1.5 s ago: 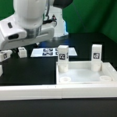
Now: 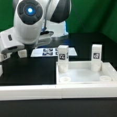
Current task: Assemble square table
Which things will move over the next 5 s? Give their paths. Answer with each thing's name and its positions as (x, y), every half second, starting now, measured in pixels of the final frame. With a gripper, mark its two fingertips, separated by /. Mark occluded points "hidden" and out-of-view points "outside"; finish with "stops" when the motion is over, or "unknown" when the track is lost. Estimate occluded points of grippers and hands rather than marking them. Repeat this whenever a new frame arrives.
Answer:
white table leg: (22, 52) (22, 52) (23, 52) (23, 43) (23, 36) (33, 29) (51, 26) (65, 31) (98, 32) (78, 39) (94, 43)
gripper: (17, 52)/(32, 49) (16, 54)/(29, 50) (19, 53)/(26, 51) (19, 47)/(26, 45) (18, 35)/(25, 33) (25, 31)/(33, 29) (51, 21)/(61, 21) (56, 24)/(66, 24) (93, 24)/(104, 24) (75, 31)/(85, 31) (93, 41)/(103, 40)

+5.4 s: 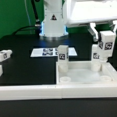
white table leg: (106, 46) (113, 48) (112, 55) (108, 60) (107, 62) (108, 63) (108, 65) stops
gripper: (100, 40)/(110, 39) (107, 41)/outside (109, 47)/outside (102, 54)/(111, 53) (103, 55)/(112, 54) (102, 59)/(112, 57) (102, 59)/(112, 58) (96, 60)/outside (96, 60)/outside (98, 58)/outside (97, 58)/outside

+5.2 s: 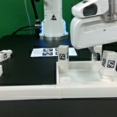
gripper: (100, 60)/outside (101, 59)/outside (106, 57)/outside (104, 58)/(115, 59) (103, 59)/(112, 60) (103, 59)/outside (99, 62)/outside (101, 63)/outside (103, 63)/(115, 62) (101, 63)/(110, 64) (101, 62)/(106, 65)

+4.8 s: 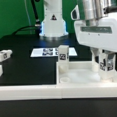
gripper: (101, 62)/(107, 65) (99, 61)/(113, 64) (96, 61)/outside (97, 62)/outside (103, 62)/(114, 61) (103, 61)/(112, 63) (105, 61)/(111, 63) (108, 61)/(111, 64) (102, 60)/outside (97, 62)/outside (100, 64)/(116, 63)

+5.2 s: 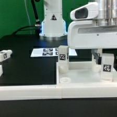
gripper: (102, 64)/(113, 64) (103, 63)/(112, 65) (106, 63)/(111, 66) (107, 63)/(109, 67) (103, 63)/outside (98, 64)/outside (100, 66)/outside (103, 65)/(114, 67) (108, 66)/(113, 69) (108, 64)/(113, 71) (100, 65)/outside

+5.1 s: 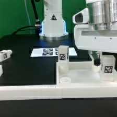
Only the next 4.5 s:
gripper: (99, 65)/outside (96, 66)/outside (101, 66)/outside (101, 66)/(111, 68) (102, 64)/(106, 68) (105, 64)/(104, 68) (106, 63)/(104, 67) (107, 62)/(104, 70) (105, 61)/(116, 68) (99, 64)/outside

